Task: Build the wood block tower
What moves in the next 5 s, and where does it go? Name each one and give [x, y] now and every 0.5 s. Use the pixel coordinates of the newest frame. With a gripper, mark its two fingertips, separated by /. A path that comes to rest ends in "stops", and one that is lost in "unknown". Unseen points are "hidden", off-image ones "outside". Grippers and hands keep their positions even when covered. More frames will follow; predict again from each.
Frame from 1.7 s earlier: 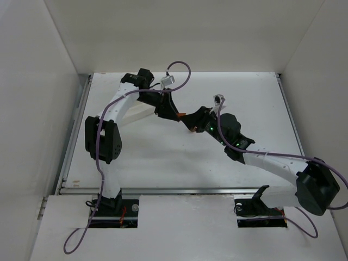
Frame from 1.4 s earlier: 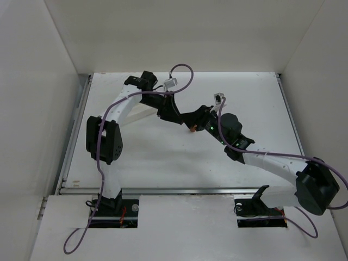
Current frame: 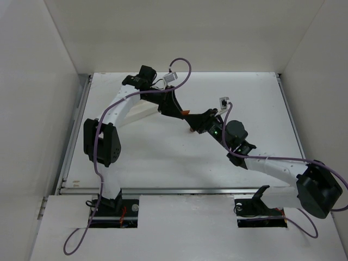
orange triangular wood block: [185, 114] [187, 114] [188, 114] [188, 113] hidden hidden [190, 117] [189, 120] [197, 125] [200, 130] [200, 131]
robot's left gripper: [185, 115]/[184, 117] [186, 116]/[185, 119] [186, 115]/[186, 117] [188, 114]/[187, 117] [190, 116]/[189, 118] [190, 114]/[190, 116] [191, 114]/[190, 118] [187, 107]/[189, 116] [174, 91]/[182, 103] [168, 95]/[171, 111] [190, 117]/[188, 131]
robot's right gripper: [184, 115]/[186, 115] [184, 117]/[188, 116] [184, 115]/[189, 113] [186, 113]/[191, 112] [188, 110]/[191, 110] [189, 109]/[192, 109] [188, 110]/[191, 111] [189, 115]/[192, 116] [200, 118]/[202, 122] [205, 128]/[206, 133] [204, 126]/[205, 132]

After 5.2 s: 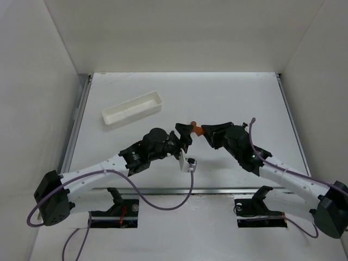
orange triangular wood block: [199, 130] [197, 130] [194, 128] [194, 129] [193, 130] [193, 130] [195, 130] [197, 129] hidden [198, 122] [196, 122]
robot's left gripper: [193, 127]/[190, 140] [195, 128]/[192, 140] [194, 127]/[191, 138] [193, 127]/[190, 135] [191, 129]/[189, 134] [191, 128]/[190, 134] [192, 127]/[191, 133] [195, 128]/[194, 135] [199, 124]/[199, 131] [197, 119]/[197, 125] [194, 118]/[194, 123]
robot's right gripper: [203, 126]/[203, 132] [200, 126]/[201, 131] [197, 124]/[198, 129] [195, 125]/[196, 130] [193, 126]/[194, 132] [193, 125]/[193, 131] [191, 124]/[192, 133] [199, 117]/[201, 133] [218, 115]/[222, 131] [232, 116]/[237, 133] [232, 118]/[238, 135]

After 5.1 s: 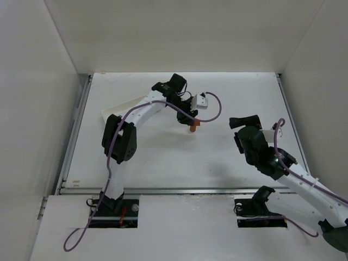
robot's right gripper: [232, 118]/[238, 135] [234, 120]/[242, 137] [234, 120]/[242, 137] [234, 122]/[242, 138] [234, 122]/[242, 138] [234, 122]/[242, 139] stops

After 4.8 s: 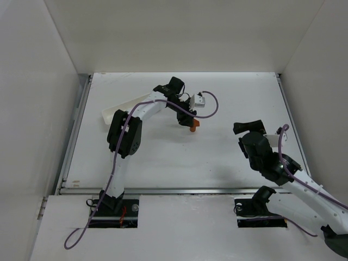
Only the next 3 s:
robot's left gripper: [193, 119]/[193, 126] [193, 117]/[194, 128] [194, 114]/[195, 128] [193, 106]/[195, 120] [145, 66]/[162, 74] [70, 81]/[93, 74] [70, 90]/[92, 82]
robot's right gripper: [236, 124]/[244, 140] [236, 124]/[244, 140] [236, 124]/[244, 140] [239, 124]/[247, 140] [260, 113]/[272, 130] [272, 104]/[289, 123] [274, 105]/[290, 123]

